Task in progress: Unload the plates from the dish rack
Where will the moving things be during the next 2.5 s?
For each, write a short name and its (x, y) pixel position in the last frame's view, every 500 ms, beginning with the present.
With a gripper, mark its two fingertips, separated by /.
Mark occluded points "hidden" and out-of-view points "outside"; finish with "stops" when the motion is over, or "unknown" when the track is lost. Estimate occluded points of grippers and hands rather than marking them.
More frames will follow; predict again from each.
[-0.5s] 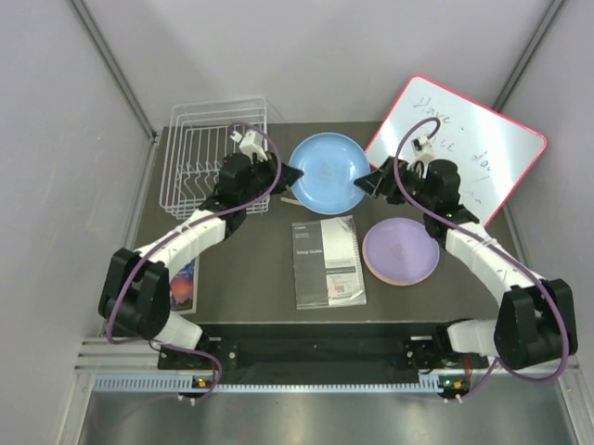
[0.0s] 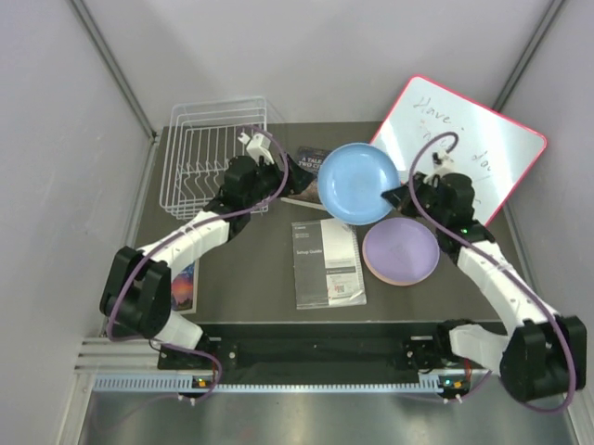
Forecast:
blue plate: (359, 184) (403, 234) (407, 245) (401, 250) stops
robot's left gripper: (297, 177)/(315, 175) (269, 168)/(296, 169) (261, 168)/(289, 168) (259, 172)/(289, 172) (250, 174)/(281, 175) (230, 165)/(264, 164)
robot's right gripper: (385, 193)/(386, 194) (429, 250)/(430, 251) (432, 264)/(433, 264) (419, 250)/(441, 267) (433, 207)/(464, 221) (427, 180)/(461, 187)

